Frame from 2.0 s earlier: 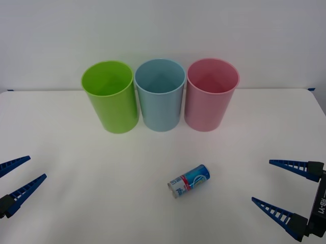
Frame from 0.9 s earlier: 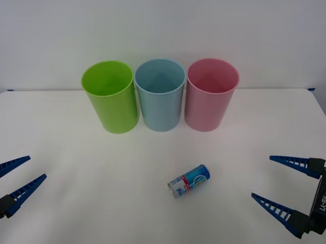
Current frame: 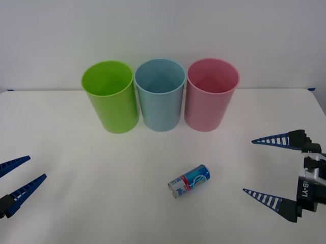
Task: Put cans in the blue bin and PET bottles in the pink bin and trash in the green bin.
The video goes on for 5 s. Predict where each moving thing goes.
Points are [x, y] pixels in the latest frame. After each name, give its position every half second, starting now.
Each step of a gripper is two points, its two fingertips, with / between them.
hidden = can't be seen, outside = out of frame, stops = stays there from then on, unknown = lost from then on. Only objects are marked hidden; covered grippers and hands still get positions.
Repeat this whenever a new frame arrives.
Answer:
robot's right gripper: [247, 189]/[255, 145] [239, 184]/[238, 142] [224, 188]/[216, 149] [217, 190]/[204, 154] [210, 194]/[195, 161] [197, 195]/[183, 164] [196, 196]/[182, 166] [193, 193]/[180, 170] [187, 182]/[185, 180] [182, 181]/[182, 180] [183, 173]/[183, 173]

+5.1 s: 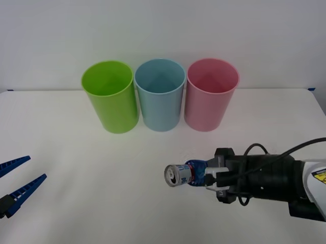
blue and white soda can: [186, 174] [202, 154] [212, 106] [200, 54] [176, 31] [164, 44] [152, 56] [155, 78] hidden hidden hidden
robot's right gripper: [186, 173]/[186, 172] [201, 156]/[201, 155] [209, 108]/[209, 107] [199, 49]/[200, 49] [168, 16]/[168, 15] [153, 40]/[154, 40] [151, 57]/[152, 57] [143, 65]/[158, 52] [137, 67]/[162, 47] [147, 46]/[174, 26] [184, 82]/[207, 55]

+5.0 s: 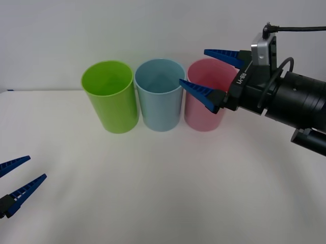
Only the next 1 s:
robot's right gripper: [184, 82]/[207, 55] [218, 138]/[236, 104] [245, 181]/[258, 144]

